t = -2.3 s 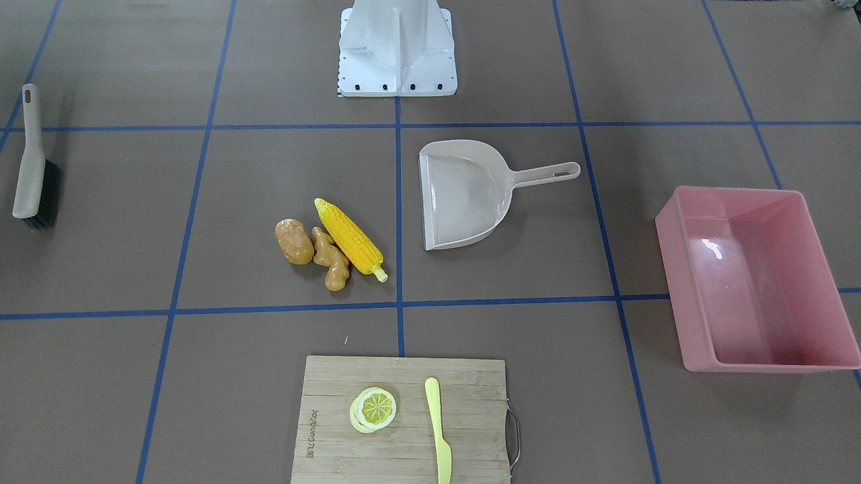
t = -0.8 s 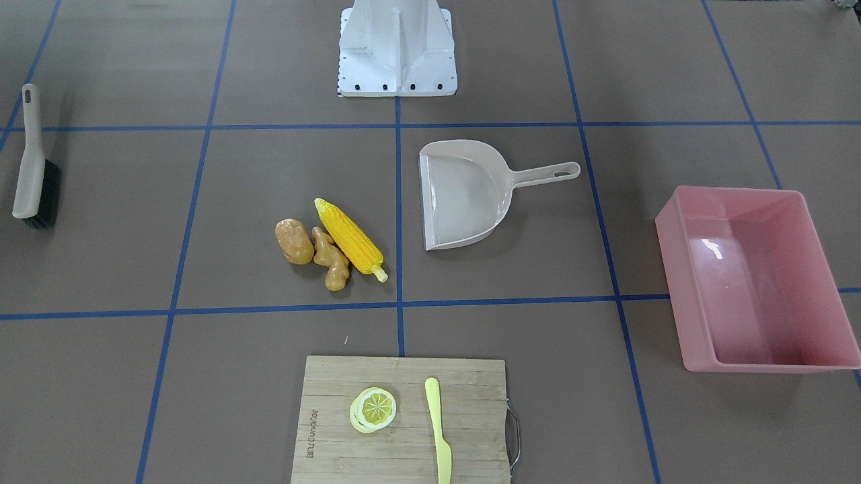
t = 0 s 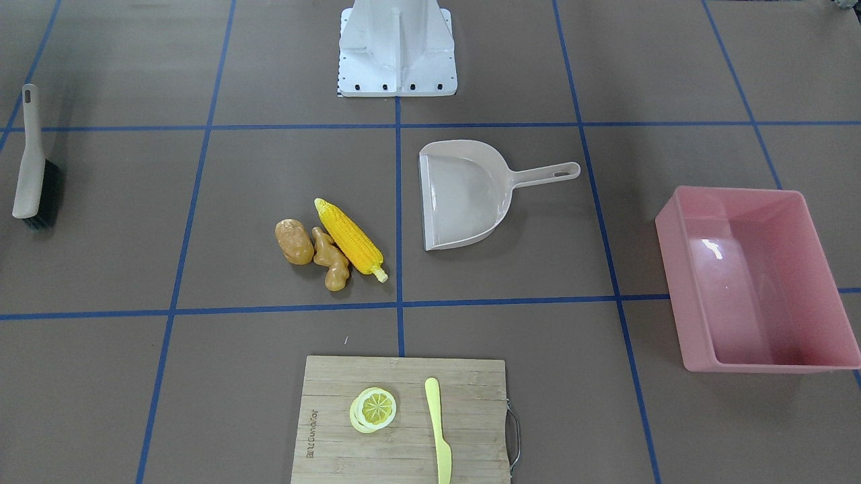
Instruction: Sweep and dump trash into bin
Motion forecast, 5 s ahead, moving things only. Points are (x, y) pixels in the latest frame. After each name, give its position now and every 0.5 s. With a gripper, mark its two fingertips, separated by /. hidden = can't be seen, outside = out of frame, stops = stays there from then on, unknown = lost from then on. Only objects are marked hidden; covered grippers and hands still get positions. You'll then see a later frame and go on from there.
white hand brush with black bristles: (34, 168) (34, 168) (34, 168) (34, 168) (34, 168) (23, 169) (3, 164) hidden hidden hidden (1, 175)
robot's left gripper: outside outside outside outside/(808, 131) (753, 176)/(716, 134) (657, 185)/(635, 140) (592, 190)/(576, 147) (553, 190)/(537, 150) (542, 181)/(529, 142) (542, 184)/(530, 146) (543, 190)/(531, 153)
robot's right gripper: outside (1, 90)/outside (25, 100)/outside (45, 113)/outside (50, 114)/(18, 114) (44, 111)/(30, 111) (19, 128)/(5, 128) outside outside outside (18, 137)/(7, 142)

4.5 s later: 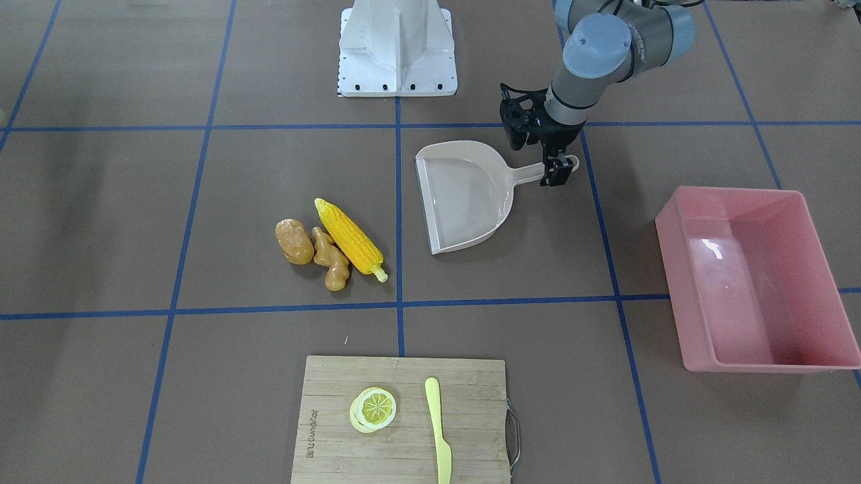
white hand brush with black bristles: hidden (1, 175) (63, 188) (133, 203) (183, 215) (220, 226) (245, 228) (269, 229) (288, 226) (298, 214) (327, 218)
white dustpan: (474, 192) (474, 192) (476, 202) (478, 212) (463, 229) (436, 251) (429, 247) (424, 242) (421, 237) stops
yellow corn cob: (350, 238) (350, 238) (350, 238) (350, 238) (350, 238) (350, 238) (353, 236) (357, 234) (360, 231) (361, 227) (388, 224)
brown potato: (293, 241) (293, 241) (293, 241) (293, 241) (293, 241) (293, 241) (302, 237) (311, 234) (320, 227) (327, 216) (355, 213)
ginger root: (331, 259) (331, 259) (331, 259) (331, 259) (331, 259) (331, 259) (334, 260) (338, 262) (339, 263) (336, 263) (359, 271)
robot's left gripper: (542, 184)/(530, 147) (543, 190)/(531, 153) (540, 175)/(535, 161) (549, 183)/(543, 169) (538, 213)/(532, 198) (507, 231)/(502, 215) (491, 224)/(486, 209) stops
robot's right gripper: outside (20, 137)/(9, 142) (81, 134)/(71, 140) (152, 137)/(141, 143) (208, 145)/(197, 151) (234, 162)/(223, 166) (253, 188)/(243, 192) (275, 183)/(265, 188) (289, 166)/(279, 172) (297, 156)/(287, 162) (317, 155)/(307, 160)

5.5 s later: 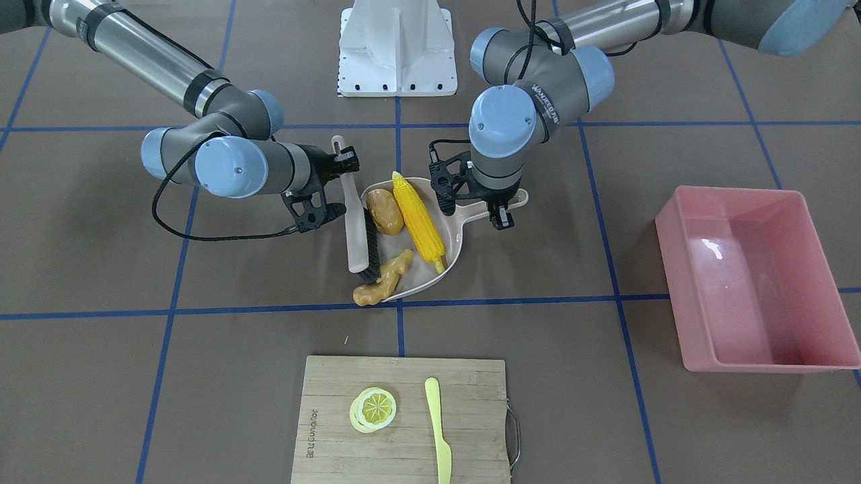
white hand brush with black bristles: (358, 222) (378, 217) (323, 235) (256, 255) (188, 276) (62, 298) (36, 265) (20, 227) (5, 189) (16, 176) (35, 174)
white dustpan: (422, 233) (425, 231) (422, 232) (419, 232) (416, 233) (411, 234) (522, 243) (645, 254) (768, 264) (804, 227) (807, 195)
yellow corn cob: (418, 221) (428, 216) (426, 216) (422, 216) (418, 216) (418, 216) (526, 223) (645, 231) (764, 239) (803, 208) (805, 186)
brown potato: (385, 211) (399, 206) (397, 205) (393, 205) (389, 204) (384, 204) (492, 222) (612, 242) (733, 262) (779, 236) (787, 217)
ginger root: (385, 280) (393, 281) (390, 281) (385, 280) (381, 280) (384, 283) (512, 290) (653, 296) (794, 303) (836, 263) (837, 234)
robot's left gripper: (493, 218)/(488, 203) (494, 218)/(490, 203) (495, 217)/(491, 202) (493, 219)/(489, 204) (486, 221)/(482, 206) (485, 220)/(479, 205) (560, 227)/(548, 212) (685, 229)/(667, 217) (789, 194)/(769, 186) (817, 130)/(799, 125) (813, 115)/(797, 113)
robot's right gripper: (355, 165)/(344, 170) (381, 160)/(369, 165) (375, 154)/(363, 159) (331, 156)/(319, 160) (241, 202)/(228, 204) (122, 231)/(109, 233) (77, 207)/(64, 209) (26, 134)/(9, 136) (5, 104)/outside (22, 107)/(8, 109) (50, 111)/(37, 113)

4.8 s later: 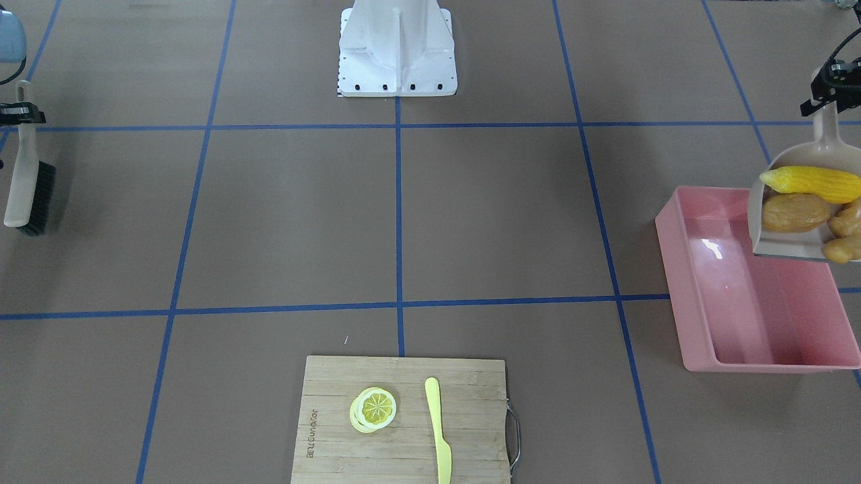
white hand brush with black bristles: (28, 172) (46, 177) (58, 180) stops
white dustpan: (813, 196) (798, 194) (783, 190) (768, 183) (764, 177) (783, 177) (803, 176) (804, 195) (799, 219) (726, 222) (588, 205)
yellow corn cob: (814, 183) (790, 190) (770, 198) (758, 206) (750, 226) (751, 268) (752, 311) (752, 320) stops
brown potato: (795, 212) (773, 224) (753, 236) (737, 250) (734, 270) (756, 304) (778, 338) (783, 346) stops
ginger root: (846, 231) (822, 238) (796, 244) (767, 250) (749, 253) (751, 251) (753, 248) hidden hidden hidden (753, 246)
robot's left gripper: (818, 117)/(801, 114) (800, 116)/(784, 115) (780, 102)/(764, 101) (771, 84)/(755, 83) (773, 103)/(756, 103) (792, 104)/(775, 104) (835, 85)/(817, 85) outside/(854, 77) outside (800, 141)/(777, 130) (662, 145)/(646, 131)
robot's right gripper: (40, 111)/(27, 112) (61, 113)/(47, 115) (75, 124)/(58, 126) (81, 125)/(34, 130) (16, 139)/outside outside outside outside outside stops

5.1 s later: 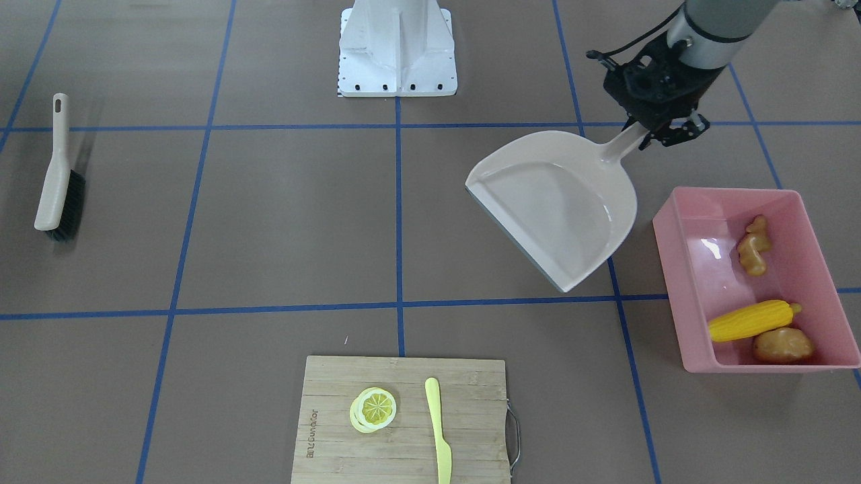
white dustpan: (562, 202) (540, 191) (518, 181) (496, 171) (497, 165) stops
robot's left gripper: (642, 146)/(627, 132) (577, 154)/(568, 140) (553, 153)/(547, 140) (562, 154)/(556, 142) (563, 153)/(558, 140) (568, 155)/(563, 142) (571, 162)/(560, 128) (581, 161)/(560, 124) (674, 181)/(630, 149) (828, 178)/(768, 164) outside/(859, 148)

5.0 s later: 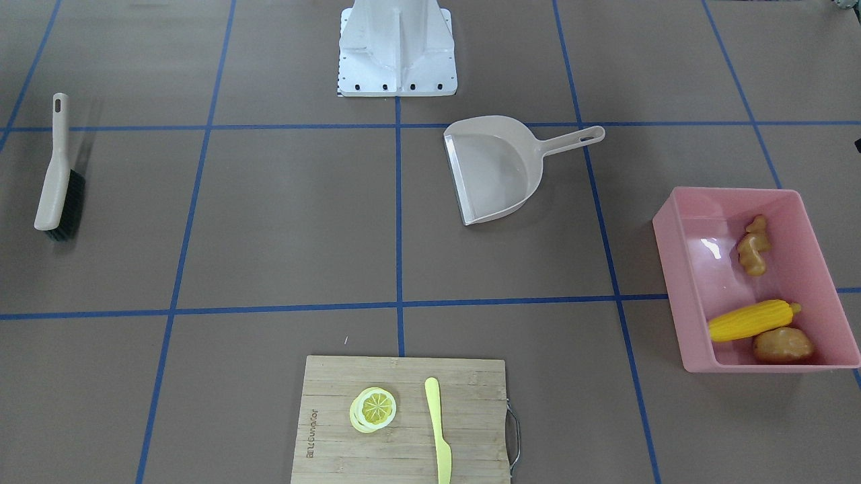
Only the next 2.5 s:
robot's left gripper: outside/(855, 150) outside outside outside stops

